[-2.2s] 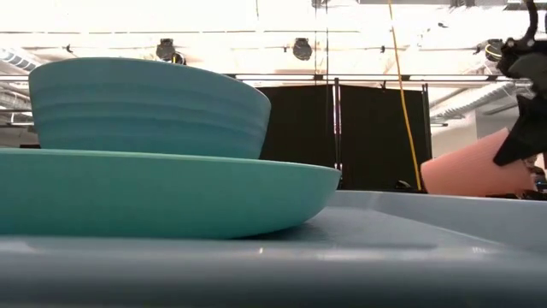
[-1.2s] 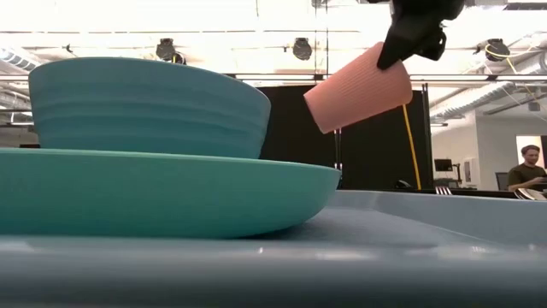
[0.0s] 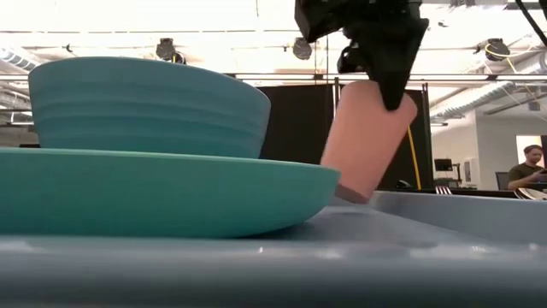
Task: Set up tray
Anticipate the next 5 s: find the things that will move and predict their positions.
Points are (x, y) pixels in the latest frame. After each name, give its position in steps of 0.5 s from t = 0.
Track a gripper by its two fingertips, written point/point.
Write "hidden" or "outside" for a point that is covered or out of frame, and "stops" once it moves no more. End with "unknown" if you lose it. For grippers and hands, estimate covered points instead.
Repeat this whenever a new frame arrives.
pink ribbed cup: (367, 139) (362, 145) (358, 149) (346, 149) (345, 149) (353, 148) (360, 148) (358, 149) (347, 149) (337, 152) (326, 155)
right gripper: (391, 110)/(386, 105) (394, 120)/(391, 115) (396, 131)/(391, 127) (386, 133)/(382, 128) (383, 135)/(381, 130) (395, 133)/(390, 128) (405, 133)/(399, 128) (402, 132)/(394, 126) (381, 111)/(366, 103) (360, 76)/(347, 73) (338, 41)/(329, 43)

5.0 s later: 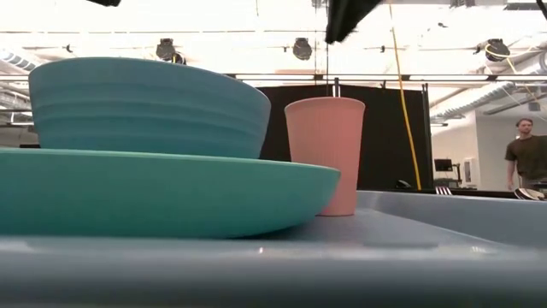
blue ridged bowl: (150, 130) (150, 130) (150, 130) (150, 130) (150, 130) (150, 130) (150, 130) (150, 130) (150, 130) (145, 129) (138, 127)
left gripper: (117, 4)/(108, 4) (143, 33)/(138, 33) (169, 48)/(164, 49) (194, 54)/(188, 56) (204, 89)/(193, 90) (194, 133)/(173, 133) (187, 155)/(162, 155) (179, 177)/(152, 177) (174, 192)/(144, 192) (171, 194)/(142, 194) (168, 195)/(139, 195)
right gripper: (338, 41)/(329, 43) (304, 47)/(296, 43) (283, 55)/(277, 47) (283, 59)/(277, 51) (286, 54)/(280, 45) (289, 51)/(283, 42) outside outside outside outside outside

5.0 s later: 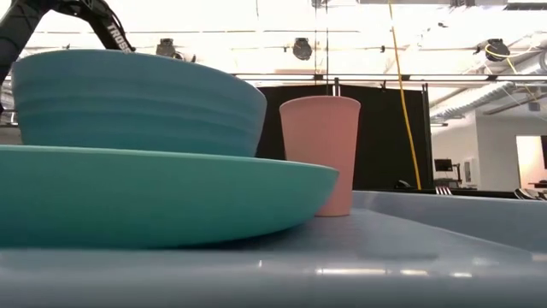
blue ridged bowl: (138, 127) (125, 124) (125, 124) (125, 124) (125, 124) (125, 124) (125, 124) (108, 116) (111, 117) (117, 118) (121, 116)
left gripper: (168, 195)/(139, 195) (161, 195)/(133, 195) (162, 193)/(135, 193) (162, 190)/(135, 190) (169, 175)/(144, 175) (182, 163)/(158, 163) (158, 169)/(135, 169) (122, 158)/(101, 158) (123, 163)/(101, 163) (123, 165)/(101, 165) (117, 162)/(96, 162)

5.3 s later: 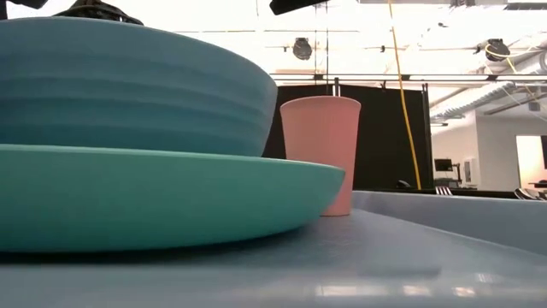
left gripper: (114, 161)/(92, 161) (137, 156)/(116, 156) (165, 148)/(144, 148) (181, 134)/(161, 134) (176, 128)/(158, 128) (159, 128)/(143, 128) (140, 128)/(125, 128) (120, 124)/(107, 124) (97, 115)/(85, 115) (67, 114)/(54, 114) (24, 133)/(10, 133)
right gripper: (275, 14)/(270, 5) (275, 14)/(270, 5) (275, 14)/(270, 5) (275, 14)/(270, 5) (273, 10)/(269, 4) (270, 5)/(266, 1) (266, 7)/(262, 1) (265, 9)/(260, 1) (264, 7)/(259, 0) stops

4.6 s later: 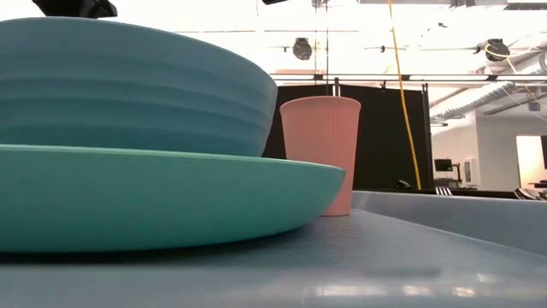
blue ridged bowl: (124, 115) (124, 115) (124, 115) (124, 115) (127, 115) (144, 115) stops
teal plate: (133, 197) (133, 197) (133, 197) (133, 197) (136, 197) (150, 197) stops
left gripper: (60, 115)/(47, 115) (23, 134)/(10, 134) (18, 143)/(6, 143) (13, 151)/(3, 151) (11, 158)/(2, 158) (24, 158)/(10, 158) outside outside outside outside outside

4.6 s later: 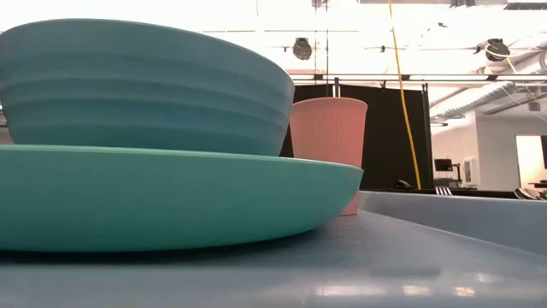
blue ridged bowl: (144, 115) (144, 115) (144, 115) (144, 115) (144, 115) (144, 115) (143, 115) (144, 114) (153, 114) (162, 115) (169, 116)
teal plate: (150, 197) (150, 197) (150, 197) (150, 197) (150, 197) (150, 197) (150, 197) (152, 196) (158, 197) (166, 198) (173, 198)

